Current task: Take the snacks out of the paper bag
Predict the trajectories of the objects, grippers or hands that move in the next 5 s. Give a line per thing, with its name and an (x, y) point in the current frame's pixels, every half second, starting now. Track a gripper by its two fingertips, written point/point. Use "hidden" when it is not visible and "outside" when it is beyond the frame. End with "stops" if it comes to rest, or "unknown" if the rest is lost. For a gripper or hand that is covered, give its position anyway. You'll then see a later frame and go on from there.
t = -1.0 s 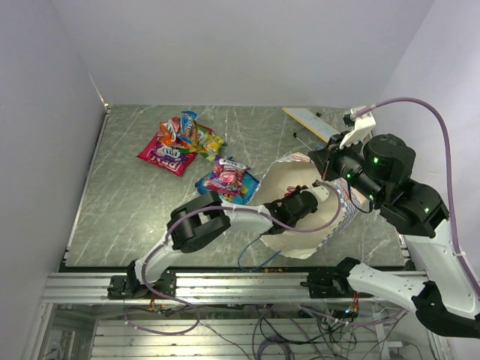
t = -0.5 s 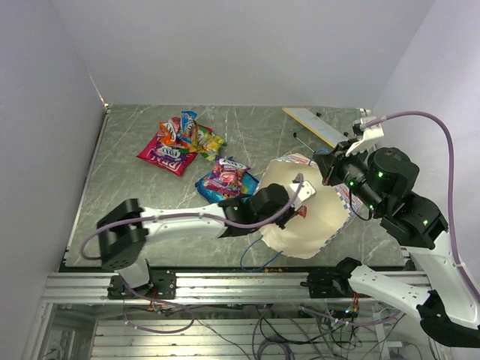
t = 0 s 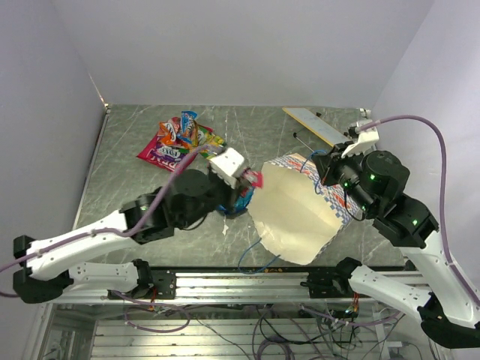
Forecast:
checkered paper bag: (301, 207) (301, 209) (301, 209) (301, 208) (301, 208) (294, 200) (292, 179) (314, 164) stops
small red snack packet: (253, 178) (183, 164) (176, 133) (182, 136) (182, 136) (182, 136) hidden hidden hidden (182, 136) (182, 136)
robot's left gripper: (248, 179)/(248, 179) (185, 133)/(186, 133) (177, 117)/(177, 117) (179, 127)/(181, 127) (168, 125)/(191, 121) (176, 129)/(202, 125) (170, 136)/(196, 132) (174, 137)/(200, 134) (182, 131)/(208, 128) (171, 123)/(199, 116) (127, 99)/(158, 90)
robot's right gripper: (314, 155)/(314, 154) (315, 155)/(315, 154) (313, 151)/(314, 151) (317, 151)/(317, 151) (317, 151)/(317, 151) (308, 135)/(308, 135) (335, 139)/(335, 140) (369, 145)/(370, 145) (360, 141)/(361, 141) (365, 113)/(401, 123) (376, 102)/(407, 110)

